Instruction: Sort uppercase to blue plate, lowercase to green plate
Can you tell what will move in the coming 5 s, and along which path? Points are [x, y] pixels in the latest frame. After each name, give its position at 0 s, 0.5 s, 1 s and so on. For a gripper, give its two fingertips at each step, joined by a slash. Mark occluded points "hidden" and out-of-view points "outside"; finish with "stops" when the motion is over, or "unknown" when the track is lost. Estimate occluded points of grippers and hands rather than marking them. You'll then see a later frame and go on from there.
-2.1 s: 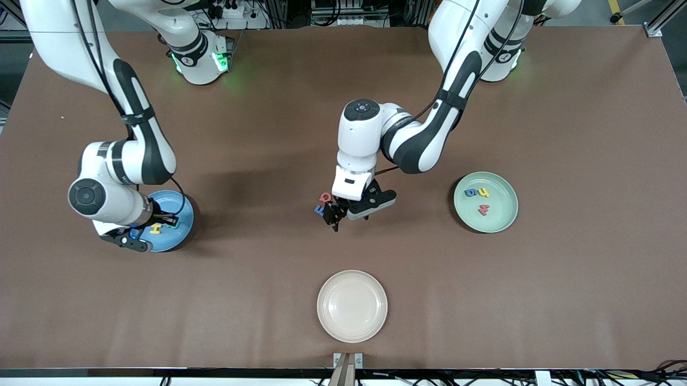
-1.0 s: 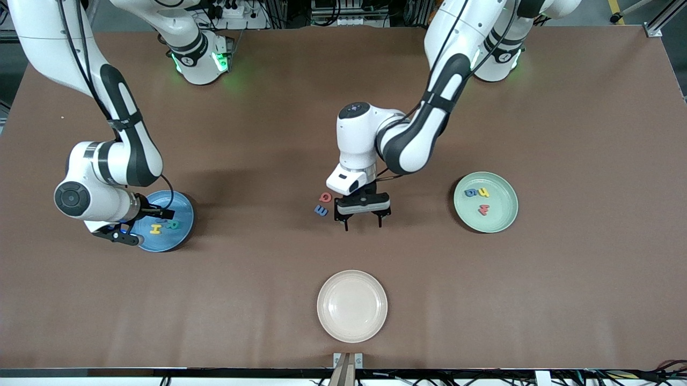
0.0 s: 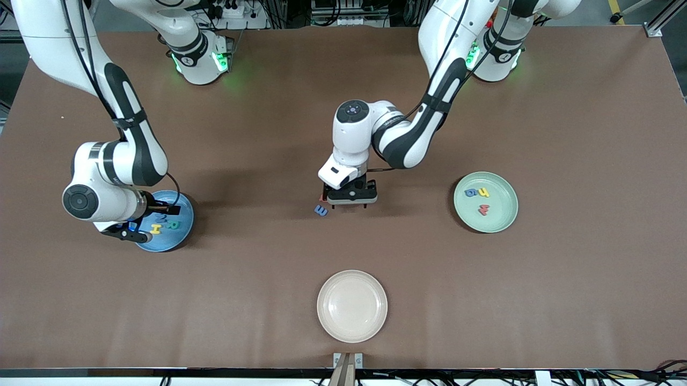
robot's left gripper: [333, 207]/[362, 206] [323, 205]/[352, 207] [319, 213]/[347, 220] [312, 216]/[339, 224] [306, 212]/[332, 221] [308, 214]/[334, 223] [309, 216]/[329, 222] [308, 215]/[328, 221] stops

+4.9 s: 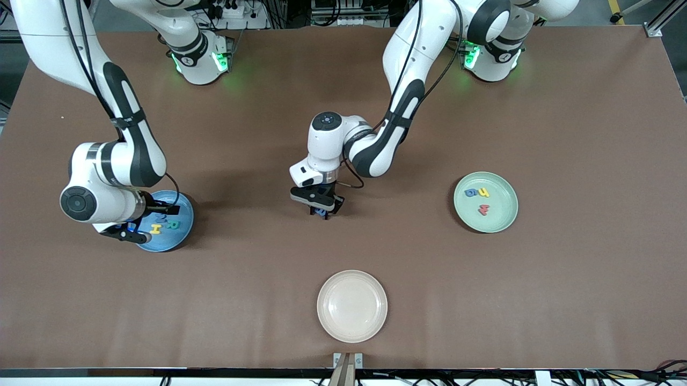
robot's left gripper: [312, 213]/[325, 217] [313, 213]/[324, 217] [313, 213]/[324, 216] [314, 210]/[325, 213] [319, 207]/[331, 210] [349, 203]/[362, 206] [382, 197]/[394, 200] [415, 192]/[427, 196] [441, 189]/[453, 193] [480, 193]/[493, 198] [488, 191]/[502, 196]
robot's right gripper: [147, 201]/[175, 208] [147, 201]/[175, 208] [147, 202]/[175, 209] [155, 203]/[183, 209] [174, 202]/[202, 207] [200, 199]/[227, 204] [248, 190]/[275, 198] [289, 176]/[313, 189] [303, 184]/[322, 203] [313, 184]/[329, 204] [315, 184]/[332, 204]

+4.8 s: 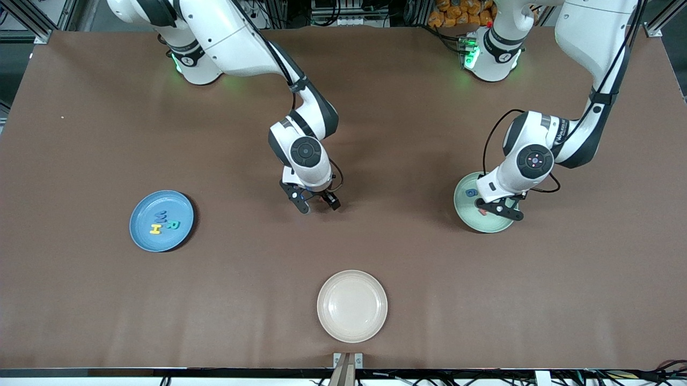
robot's left gripper: [488, 192]/[500, 196] [489, 191]/[505, 196] [487, 196]/[516, 203] [526, 179]/[561, 183] [591, 160]/[634, 162] [603, 151]/[647, 152] [609, 146]/[653, 146] [617, 145]/[663, 144] [620, 143]/[665, 142] [619, 141]/[664, 140] [615, 140]/[660, 138]
robot's right gripper: [316, 183]/[332, 203] [316, 186]/[330, 203] [323, 193]/[329, 201] [295, 198]/[303, 205] [214, 208]/[224, 213] [166, 204]/[177, 207] [154, 199]/[175, 204] [128, 196]/[160, 198] [73, 176]/[113, 172] [19, 138]/[69, 129] [7, 136]/[56, 129]

